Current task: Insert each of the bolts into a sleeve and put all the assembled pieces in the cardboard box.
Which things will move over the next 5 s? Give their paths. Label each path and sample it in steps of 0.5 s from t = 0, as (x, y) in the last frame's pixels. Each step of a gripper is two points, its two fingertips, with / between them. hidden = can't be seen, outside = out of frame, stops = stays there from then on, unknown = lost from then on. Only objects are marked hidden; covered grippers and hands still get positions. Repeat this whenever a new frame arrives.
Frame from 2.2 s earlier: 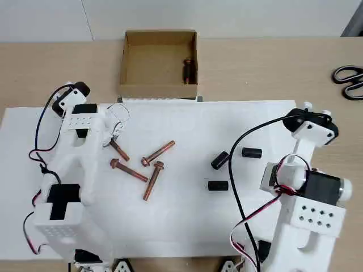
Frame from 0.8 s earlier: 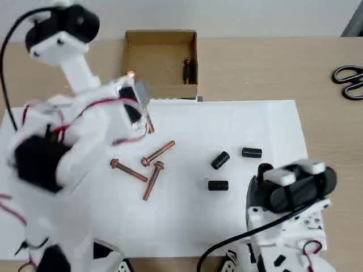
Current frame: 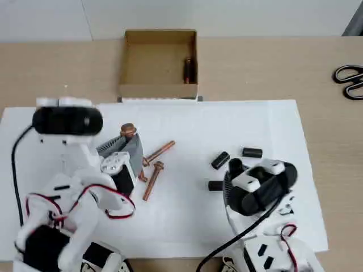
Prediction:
copper bolt: (135, 152) (137, 151) (143, 154) (156, 161) (158, 163) (161, 166) (166, 178) (170, 181) (175, 183) (190, 177) (221, 160)
black sleeve: (236, 169) (204, 172) (179, 181) (174, 182) (172, 184) (170, 187) (174, 187) hidden hidden hidden hidden
left gripper: (124, 136)/(137, 134) (122, 141)/(137, 137) (128, 143)/(142, 139) (140, 150)/(155, 146) (143, 151)/(159, 148) (148, 154)/(163, 152) (154, 171)/(169, 171) (155, 171)/(171, 174) (145, 163)/(168, 170) (124, 157)/(144, 163) (104, 157)/(111, 156)
right gripper: (228, 172)/(244, 169) (197, 177)/(212, 171) (175, 186)/(188, 178) (171, 189)/(184, 180) (168, 190)/(181, 181) (166, 192)/(179, 183) (169, 191)/(182, 183) (170, 191)/(183, 182) (171, 189)/(184, 181) (183, 180)/(197, 173) (212, 162)/(227, 158)

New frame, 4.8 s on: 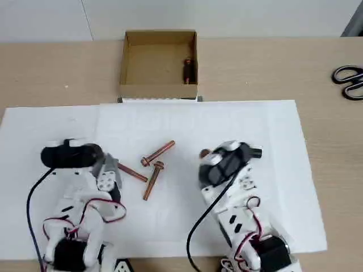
copper bolt: (209, 164) (238, 154) hidden hidden hidden hidden hidden hidden hidden (180, 63) (180, 63)
black sleeve: hidden (237, 155) hidden hidden hidden hidden hidden hidden hidden (180, 62) (180, 62)
right gripper: (201, 167)/(216, 161) (229, 154)/(244, 152) (210, 112)/(224, 109) (191, 70)/(203, 66) (180, 63)/(191, 59) (172, 65)/(185, 60) (172, 63)/(190, 56) (183, 81)/(200, 76) (195, 106)/(211, 104) (206, 130)/(221, 132) (209, 148)/(225, 159)

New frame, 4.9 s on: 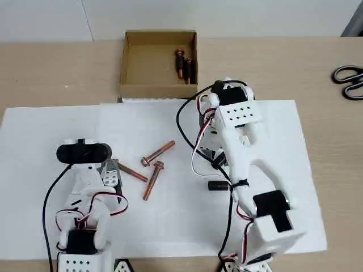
black sleeve: (220, 160) (220, 160) (218, 159) (217, 158) (217, 157) (228, 146) (250, 170) (254, 192) hidden hidden hidden
left gripper: (105, 159)/(113, 159) (105, 159)/(113, 159) (105, 159)/(113, 159) (105, 159)/(113, 159) (105, 159)/(113, 159) (103, 157)/(110, 156) (89, 146)/(95, 146) (76, 130)/(82, 129) (87, 124)/(95, 119) (99, 142)/(110, 136) (110, 159)/(126, 153)
right gripper: (209, 147)/(225, 158) (209, 150)/(224, 162) (211, 152)/(223, 163) (212, 153)/(222, 163) (212, 152)/(221, 162) (223, 140)/(233, 151) (246, 163)/(255, 174) (249, 185)/(259, 196) (254, 186)/(265, 195) (257, 184)/(268, 194) (260, 183)/(271, 193)

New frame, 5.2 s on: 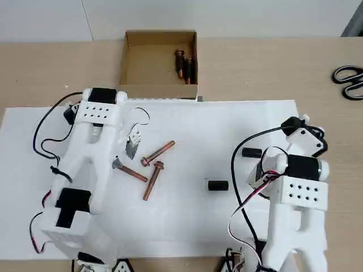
copper bolt: (128, 171) (128, 171) (128, 171) (128, 171) (128, 171) (129, 174) (121, 173) (114, 172) (106, 171) (99, 170) (113, 159)
black sleeve: hidden hidden hidden hidden hidden hidden hidden hidden hidden (239, 166) (220, 162)
left gripper: (115, 167)/(132, 159) (118, 178)/(133, 169) (117, 172)/(134, 165) (116, 175)/(131, 167) (114, 177)/(128, 168) (118, 173)/(126, 167) (111, 171)/(121, 165) (103, 167)/(115, 161) (95, 163)/(109, 157) (86, 159)/(103, 154) (95, 153)/(112, 146)
right gripper: (261, 182)/(272, 192) (261, 182)/(272, 192) (261, 182)/(272, 192) (261, 182)/(272, 192) (261, 182)/(272, 192) (261, 182)/(272, 192) (251, 178)/(263, 186) (244, 174)/(258, 179) (237, 170)/(252, 173) (230, 167)/(247, 167) (210, 164)/(227, 161)

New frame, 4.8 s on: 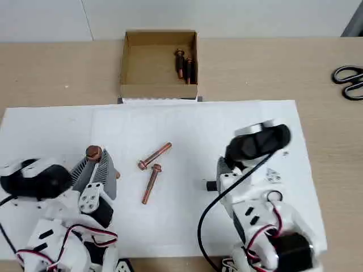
copper bolt: (104, 164) (125, 153) (154, 157) (163, 165) (171, 175) (179, 186) (180, 187) (181, 187) hidden hidden hidden
black sleeve: (231, 158) (202, 169) (184, 181) (181, 185) hidden hidden hidden hidden hidden hidden hidden
left gripper: (88, 157)/(105, 150) (105, 147)/(122, 139) (135, 150)/(153, 143) (145, 155)/(164, 150) (154, 165)/(171, 165) (164, 176)/(179, 182) (160, 171)/(177, 181) (156, 166)/(176, 180) (134, 162)/(151, 171) (101, 158)/(108, 157) (105, 161)/(112, 161)
right gripper: (221, 158)/(239, 157) (194, 172)/(209, 167) (179, 186)/(192, 177) (176, 190)/(189, 181) (174, 191)/(187, 182) (172, 192)/(185, 183) (173, 192)/(186, 183) (174, 191)/(187, 182) (185, 183)/(199, 175) (204, 171)/(219, 164) (207, 155)/(221, 150)

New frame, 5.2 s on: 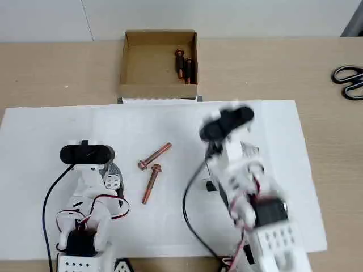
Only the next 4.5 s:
copper bolt: hidden (184, 60) hidden (165, 71) hidden (168, 70) stops
right gripper: (208, 149)/(222, 144) (186, 78)/(198, 74) (173, 68)/(183, 63) (165, 73)/(175, 67) (164, 76)/(174, 69) (164, 78)/(181, 69) (181, 99)/(201, 93) (203, 125)/(224, 122) (216, 146)/(238, 143) (226, 159)/(242, 146)

